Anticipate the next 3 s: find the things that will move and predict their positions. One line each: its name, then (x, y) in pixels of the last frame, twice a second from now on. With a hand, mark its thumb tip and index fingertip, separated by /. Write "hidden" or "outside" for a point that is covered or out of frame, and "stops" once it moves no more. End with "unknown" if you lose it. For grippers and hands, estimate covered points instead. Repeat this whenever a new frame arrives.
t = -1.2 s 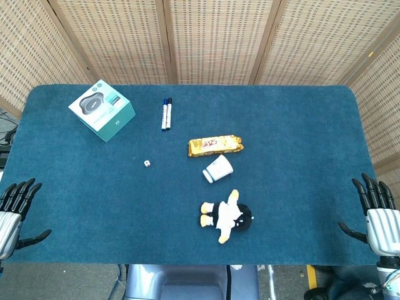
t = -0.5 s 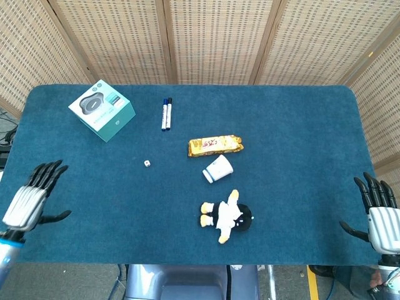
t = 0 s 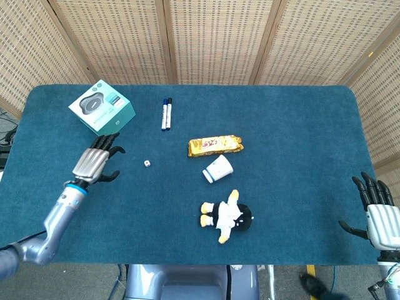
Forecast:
left hand: (119, 172)/(124, 152) (135, 169)/(138, 156) (141, 168)/(145, 156) (145, 168)/(147, 158) (147, 166)/(148, 159) (145, 159)/(146, 152) (140, 155)/(141, 127)
right hand: (339, 221)/(352, 178) (341, 220)/(354, 176) (341, 219)/(356, 175) (343, 219)/(358, 175) (345, 218)/(361, 174) stops

